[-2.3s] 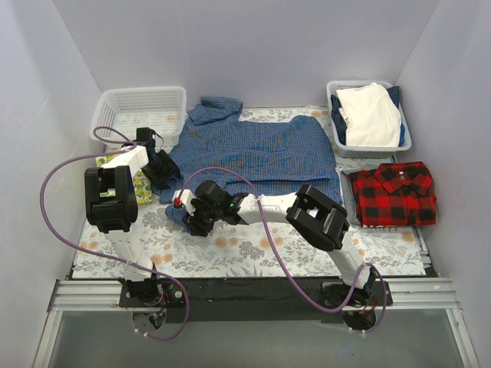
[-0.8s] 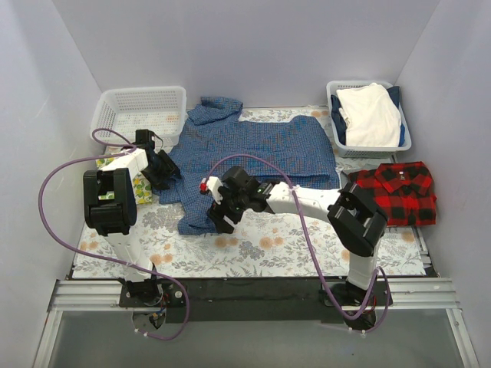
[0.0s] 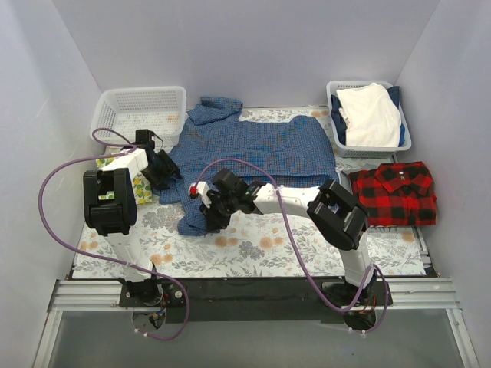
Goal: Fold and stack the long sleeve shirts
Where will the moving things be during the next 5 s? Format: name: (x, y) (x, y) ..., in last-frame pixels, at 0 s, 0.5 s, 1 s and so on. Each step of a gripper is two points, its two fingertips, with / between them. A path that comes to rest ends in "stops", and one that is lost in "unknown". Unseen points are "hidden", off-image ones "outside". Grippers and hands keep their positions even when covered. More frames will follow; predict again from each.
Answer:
blue checked long sleeve shirt: (248, 164) (250, 162) (251, 161) (251, 161) (251, 161) (250, 166) (248, 173) (246, 179) stops
robot's left gripper: (168, 188)/(179, 178) (162, 192)/(175, 182) (157, 188)/(171, 176) (164, 199)/(178, 188) (176, 190)/(190, 181) (177, 192)/(191, 184) (173, 213)/(187, 205) (167, 194)/(184, 182) (152, 193)/(171, 174) stops
robot's right gripper: (207, 229)/(207, 229) (201, 182)/(201, 182) (214, 128)/(214, 128) (229, 141)/(245, 137) (270, 193)/(287, 188) (273, 197)/(289, 193) (287, 226)/(302, 222) (256, 173)/(271, 167) (210, 173)/(222, 166) (193, 176)/(204, 169) (199, 173)/(213, 165)

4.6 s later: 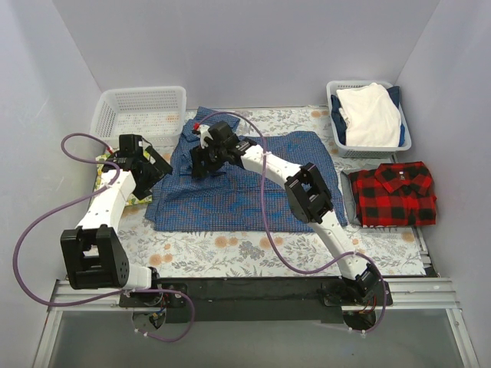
robot's left gripper: (151, 192)/(170, 173) (152, 196)/(171, 177) (152, 198)/(171, 179) (152, 199)/(172, 180) (153, 194)/(171, 174) (159, 193)/(177, 174) (161, 192)/(179, 174) (167, 193)/(184, 175) (171, 188)/(188, 171) stops
robot's right gripper: (193, 176)/(204, 169) (199, 173)/(213, 165) (201, 171)/(201, 171) (206, 142)/(206, 142) (251, 164)/(251, 164) (267, 190)/(267, 190) (275, 205)/(275, 205) (280, 235)/(287, 225) (288, 218)/(302, 211) (281, 219)/(288, 216) (284, 211)/(290, 209)

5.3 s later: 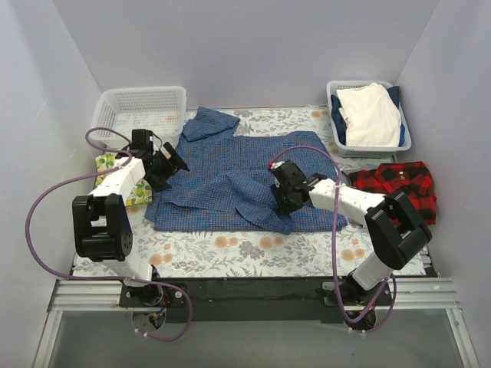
robot's left gripper: (171, 186)/(189, 169) (172, 194)/(190, 177) (173, 202)/(191, 186) stops
robot's right gripper: (281, 211)/(285, 209) (288, 177)/(288, 177) (293, 173)/(296, 171) (286, 174)/(301, 167) (278, 193)/(287, 189) (282, 192)/(284, 191) (289, 186)/(289, 186) (307, 208)/(310, 207) (304, 194)/(316, 190) (290, 190)/(302, 189) (292, 190)/(304, 189)

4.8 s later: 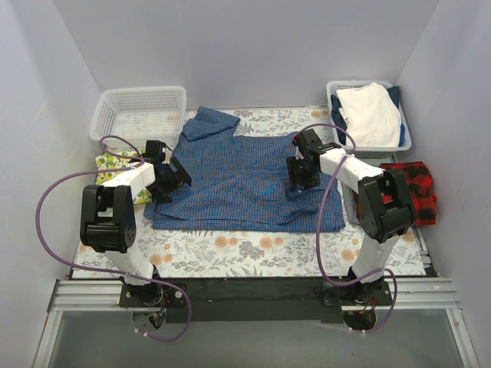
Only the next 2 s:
robot's left gripper: (170, 200)/(189, 185) (170, 200)/(189, 185) (170, 200)/(189, 185) (169, 198)/(188, 184) (178, 180)/(199, 167)
robot's right gripper: (292, 189)/(305, 188) (296, 192)/(296, 192) (309, 182)/(309, 182) (312, 188)/(323, 189) (291, 183)/(303, 182)

